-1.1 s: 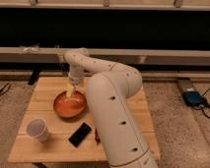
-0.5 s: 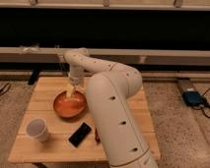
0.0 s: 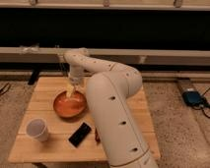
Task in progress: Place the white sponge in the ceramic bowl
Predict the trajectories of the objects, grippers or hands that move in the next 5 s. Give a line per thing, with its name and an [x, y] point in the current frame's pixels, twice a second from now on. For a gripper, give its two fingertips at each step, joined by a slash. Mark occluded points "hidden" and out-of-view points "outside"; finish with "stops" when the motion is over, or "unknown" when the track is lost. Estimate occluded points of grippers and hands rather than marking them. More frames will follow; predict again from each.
robot's right gripper: [69, 99]/[81, 88] [69, 99]/[81, 88] [69, 99]/[81, 88] [69, 99]/[81, 88] [71, 95]/[82, 84] [72, 99]/[85, 86] [72, 110]/[90, 97] [85, 122]/[104, 111] [101, 129]/[120, 120] [112, 129]/[131, 121] [113, 130]/[131, 123]

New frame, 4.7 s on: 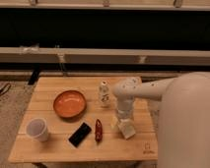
white sponge: [126, 128] [126, 128] [125, 129] [122, 124] [113, 112] [100, 101] [88, 96] [79, 94] [74, 94] [73, 95] [72, 95]
white labeled bottle: [104, 94] [104, 94] [104, 94] [104, 94] hidden [98, 86] [92, 84] [82, 82] [78, 81] stops
robot's right gripper: [113, 129]/[132, 121] [113, 131]/[132, 124] [116, 131]/[130, 125] [119, 125]/[121, 123] [113, 110]/[114, 109] [96, 100]/[97, 99] [85, 96]/[86, 95] [75, 95]/[76, 94] [67, 96]/[68, 93] [62, 102]/[69, 91] [63, 103]/[73, 90]

